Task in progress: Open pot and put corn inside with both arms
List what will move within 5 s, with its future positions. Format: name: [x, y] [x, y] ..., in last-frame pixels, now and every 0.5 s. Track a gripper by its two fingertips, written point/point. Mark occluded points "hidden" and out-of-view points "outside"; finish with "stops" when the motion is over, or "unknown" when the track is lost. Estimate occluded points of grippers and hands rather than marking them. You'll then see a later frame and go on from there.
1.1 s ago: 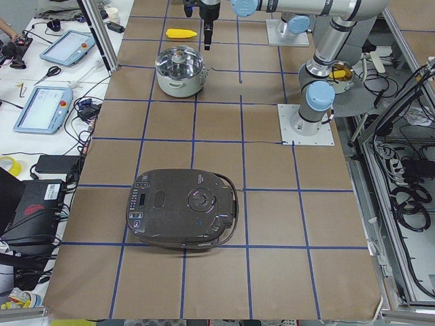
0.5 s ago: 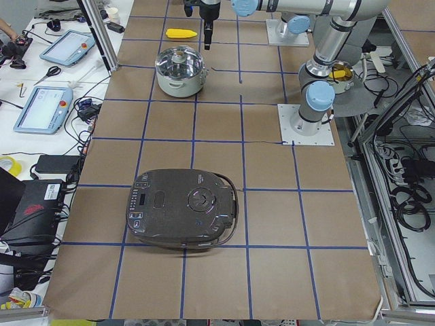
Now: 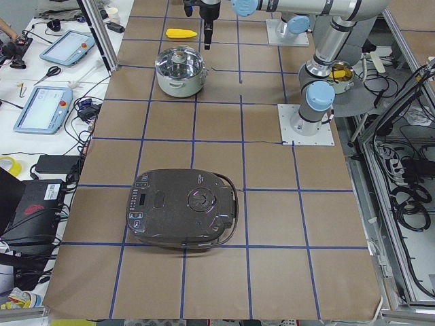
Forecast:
right gripper: [207, 50]/[207, 43] [207, 50]/[207, 43] [207, 49]/[207, 42] [207, 49]/[207, 42] [202, 51]/[202, 44] [193, 58]/[193, 50] [180, 58]/[180, 51] [176, 58]/[176, 52] [176, 60]/[176, 54] [174, 62]/[174, 56] [170, 66]/[169, 60]

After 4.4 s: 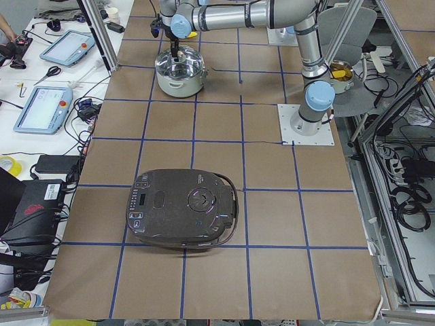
glass pot lid: [179, 62] [174, 66] [169, 71] [169, 90] [174, 122] [182, 139] [187, 139] stops
yellow corn cob: [181, 33] hidden hidden hidden [179, 48] [179, 53] [179, 67] hidden hidden hidden [180, 72]
left gripper: [176, 34]/[177, 27] [176, 34]/[177, 27] [176, 34]/[177, 28] [175, 39]/[176, 33] [174, 48]/[175, 41] [174, 57]/[175, 50] [172, 62]/[173, 53] [169, 52]/[171, 44] outside outside outside
right gripper: [175, 61]/[175, 55] [171, 65]/[170, 59] [166, 68]/[165, 63] [166, 87]/[165, 82] [170, 120]/[170, 114] [178, 137]/[178, 131] [182, 139]/[182, 131] [180, 131]/[180, 123] [184, 107]/[184, 99] [193, 76]/[193, 68] [201, 48]/[201, 41]

